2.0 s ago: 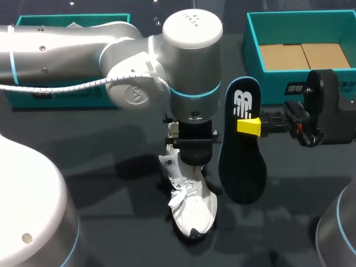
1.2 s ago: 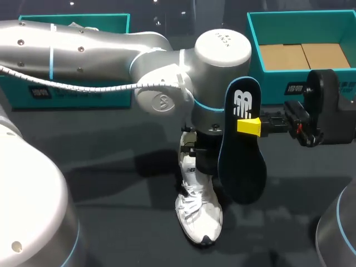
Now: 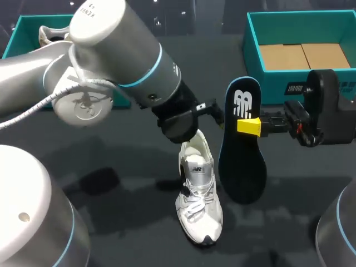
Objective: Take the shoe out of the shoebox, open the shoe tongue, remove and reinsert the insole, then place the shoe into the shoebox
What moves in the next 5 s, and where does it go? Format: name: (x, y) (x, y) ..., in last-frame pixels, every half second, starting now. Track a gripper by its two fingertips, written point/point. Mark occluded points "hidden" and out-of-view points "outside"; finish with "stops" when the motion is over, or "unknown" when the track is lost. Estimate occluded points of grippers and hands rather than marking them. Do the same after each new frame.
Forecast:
black and blue insole: (243, 142) (243, 142) (243, 142) (244, 141) (243, 127) (236, 113) (233, 108) (228, 108) (222, 111) (216, 113) (215, 114)
robot's left gripper: (221, 129)/(190, 141) (224, 114)/(198, 128) (217, 101)/(199, 116) (214, 93)/(204, 112) (202, 83)/(195, 104) (199, 85)/(192, 107) (199, 85)/(192, 107) (204, 88)/(198, 109) (211, 92)/(207, 105) (213, 95)/(210, 103) (213, 98)/(212, 101)
robot's right gripper: (236, 127)/(236, 126) (236, 127)/(236, 126) (236, 127)/(236, 126) (236, 127)/(236, 126) (239, 104)/(238, 104) (231, 91)/(231, 91) (226, 80)/(225, 81) (218, 82)/(218, 83) (210, 83)/(210, 84) (207, 85)/(207, 86) (205, 86)/(205, 87)

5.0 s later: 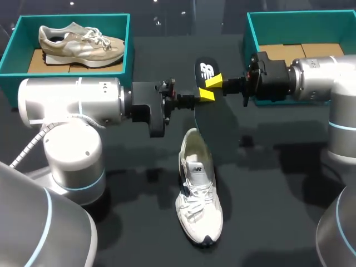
black and blue insole: (215, 114) (215, 114) (202, 110) (189, 105) (186, 89) (189, 73) (185, 66) (176, 71) (182, 81) (189, 91) (194, 99)
robot's left gripper: (213, 98)/(212, 101) (213, 99)/(213, 100) (194, 101)/(193, 102) (178, 101)/(178, 103) (181, 94)/(181, 97) (186, 86)/(186, 88) (184, 82)/(184, 83) (177, 81)/(177, 81) (183, 87)/(183, 86) (192, 94)/(192, 93) (195, 96)/(196, 95)
robot's right gripper: (205, 86)/(205, 87) (206, 84)/(206, 90) (223, 82)/(220, 104) (229, 83)/(225, 106) (229, 83)/(225, 106) (229, 83)/(225, 106) (229, 83)/(225, 106) (229, 83)/(225, 106) (229, 83)/(225, 106) (229, 83)/(225, 106) (230, 68)/(237, 90)

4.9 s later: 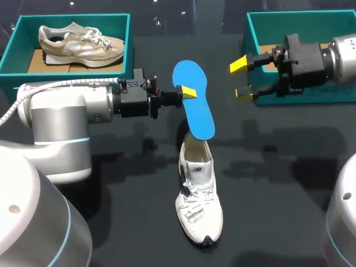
robot's right gripper: (229, 73)/(234, 94) (222, 50)/(240, 73) (201, 41)/(232, 60) (187, 47)/(227, 56) (167, 53)/(208, 54) (162, 49)/(203, 48) (178, 47)/(218, 50) (196, 48)/(232, 60) (204, 55)/(232, 74) (209, 64)/(227, 87) (212, 70)/(222, 96)

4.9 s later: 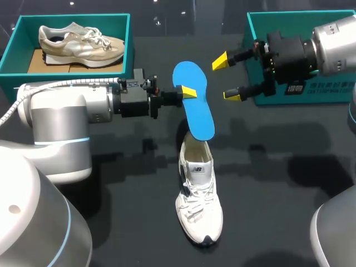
black and blue insole: (194, 99) (189, 86) (184, 75) (181, 64) (181, 61) (181, 73) (181, 86) (183, 90) (186, 90) (191, 90) (195, 89)
robot's left gripper: (195, 96)/(196, 95) (195, 90)/(195, 89) (184, 83)/(184, 83) (184, 76)/(185, 77) (180, 78)/(180, 79) (178, 79)/(178, 82) (176, 83)/(176, 86) (178, 83)/(178, 84) (184, 82)/(184, 83) (188, 83)/(188, 84) (192, 80)/(192, 82)
robot's right gripper: (212, 69)/(223, 94) (214, 74)/(220, 99) (217, 76)/(220, 101) (216, 76)/(220, 101) (216, 76)/(220, 101) (216, 76)/(220, 101) (216, 76)/(220, 101) (215, 78)/(219, 102) (204, 83)/(207, 105) (195, 87)/(197, 101) (191, 92)/(191, 97)

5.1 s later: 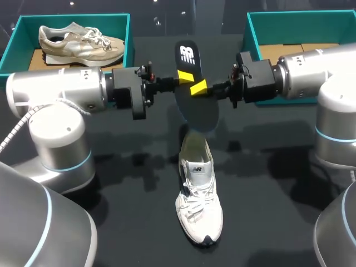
black and blue insole: (195, 88) (198, 89) (207, 91) (207, 86) (200, 91) (200, 97) (201, 95) (203, 96) (197, 98) (193, 100) (192, 104)
robot's left gripper: (192, 80)/(192, 82) (193, 80)/(192, 87) (179, 78)/(171, 106) (184, 85)/(174, 117) (178, 87)/(170, 120) (178, 101)/(171, 130) (173, 105)/(167, 133) (173, 111)/(166, 137) (171, 123)/(164, 149) (169, 126)/(163, 153) (171, 136)/(165, 161)
robot's right gripper: (190, 93)/(191, 97) (192, 94)/(192, 95) (202, 95)/(202, 96) (202, 92)/(202, 93) (195, 97)/(195, 98) (194, 104)/(194, 104) (195, 104)/(195, 104) (198, 106)/(198, 106) (190, 109)/(190, 109) (188, 110)/(188, 110) (187, 116)/(187, 116)

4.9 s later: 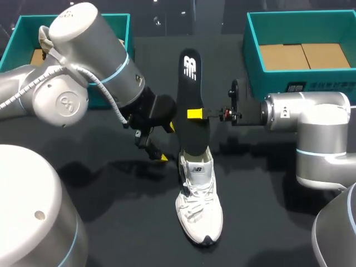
black and blue insole: (192, 104) (192, 105) (193, 105) (194, 106) (193, 110) (193, 113) (193, 117) (193, 123) (192, 130) (192, 136) (193, 142)
robot's left gripper: (170, 134)/(164, 160) (174, 141)/(168, 165) (177, 141)/(171, 166) stops
robot's right gripper: (187, 115)/(187, 115) (186, 116)/(186, 116) (187, 116)/(187, 116) (188, 118)/(188, 118) (189, 119)/(189, 119) (188, 122)/(188, 122) (188, 129)/(188, 129) (186, 136)/(186, 136) (186, 141)/(186, 141) (188, 148)/(188, 148) (189, 156)/(189, 156)

